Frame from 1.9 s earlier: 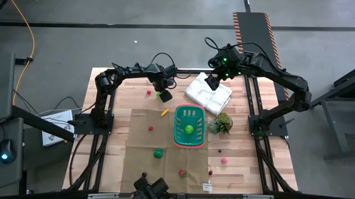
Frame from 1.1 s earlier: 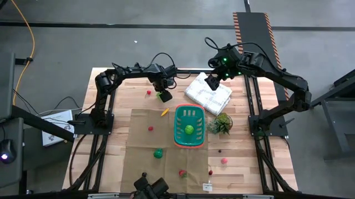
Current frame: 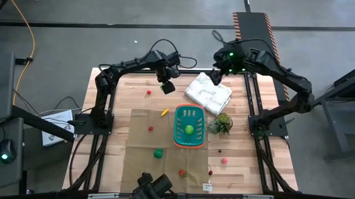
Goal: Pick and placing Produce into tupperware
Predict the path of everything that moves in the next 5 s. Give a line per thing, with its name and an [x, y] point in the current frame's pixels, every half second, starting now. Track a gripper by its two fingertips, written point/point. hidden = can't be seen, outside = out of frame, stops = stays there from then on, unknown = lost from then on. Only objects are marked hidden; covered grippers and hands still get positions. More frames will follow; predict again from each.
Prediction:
green lettuce leaf: [165, 87] [172, 91] [179, 99] [185, 110] [188, 113] [189, 116] [190, 117] stops
robot's left gripper: [166, 84]/[168, 89] [169, 84]/[172, 89] [179, 100]/[179, 106] [184, 105]/[186, 112] [185, 108]/[189, 114] [186, 115]/[190, 122] [188, 117]/[191, 123] stops
robot's right gripper: [206, 74]/[212, 66] [223, 65]/[229, 58] [226, 66]/[233, 59] [228, 70]/[234, 62] stops

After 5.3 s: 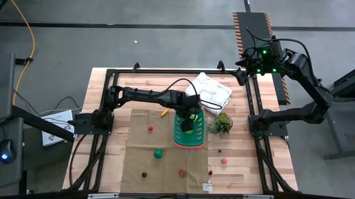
robot's left gripper: [191, 115]/[192, 123] [191, 116]/[192, 124] [194, 111]/[195, 117] [184, 102]/[185, 108] [162, 77]/[165, 82] [142, 73]/[145, 78] [139, 105]/[141, 109] [141, 119]/[142, 124] stops
robot's right gripper: [228, 72]/[234, 65] [228, 72]/[234, 65] [228, 73]/[234, 65] [239, 81]/[243, 72] [238, 93]/[242, 85] [233, 96]/[234, 92] [224, 98]/[225, 96] [213, 134]/[217, 131] [221, 144]/[230, 139] [219, 158]/[229, 153] [224, 164]/[234, 159]

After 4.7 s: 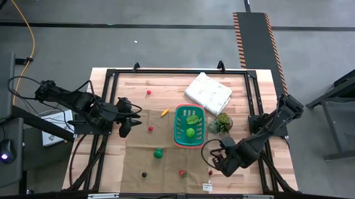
robot's right gripper: [222, 161]/[232, 156] [223, 164]/[233, 159] [224, 162]/[232, 157] [220, 159]/[229, 154] [219, 161]/[228, 156] [219, 164]/[227, 158] [219, 164]/[227, 159] [219, 165]/[226, 161] stops

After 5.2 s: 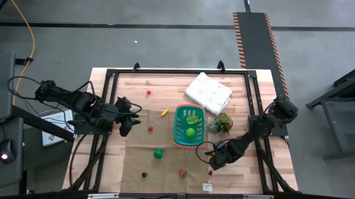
robot's right gripper: [221, 163]/[225, 161] [219, 166]/[223, 163] [211, 163]/[214, 159] [197, 150]/[199, 146] [190, 130]/[192, 126] [189, 117]/[190, 113] [188, 122]/[189, 118] [187, 126]/[188, 122] [186, 128]/[187, 124] [185, 128]/[186, 123] [185, 123]/[186, 117]

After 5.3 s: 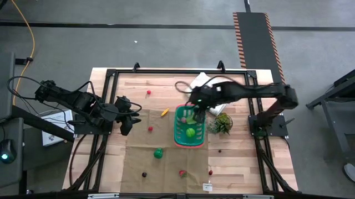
robot's left gripper: [139, 115]/[141, 120] [139, 116]/[141, 120] [139, 116]/[141, 120] [143, 122]/[145, 126] [150, 131]/[152, 136] [150, 133]/[151, 138] [149, 138]/[149, 143] [145, 145]/[143, 151] [141, 145]/[138, 150] [139, 144]/[136, 149] [138, 144]/[135, 149]
robot's right gripper: [193, 111]/[195, 105] [218, 113]/[222, 109] [222, 129]/[226, 125] [224, 139]/[228, 136] [227, 154]/[232, 152] [222, 178]/[226, 176] [209, 172]/[214, 171] [204, 171]/[210, 172] [200, 167]/[206, 168] [202, 169]/[208, 170] [215, 164]/[221, 165]

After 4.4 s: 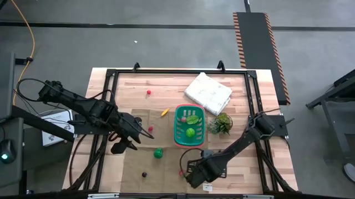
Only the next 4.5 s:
robot's right gripper: [201, 170]/[207, 171] [212, 167]/[218, 167] [213, 164]/[219, 165] [221, 141]/[227, 142] [212, 157]/[217, 158] [208, 169]/[213, 170] [210, 172]/[215, 173] [209, 173]/[214, 173] stops

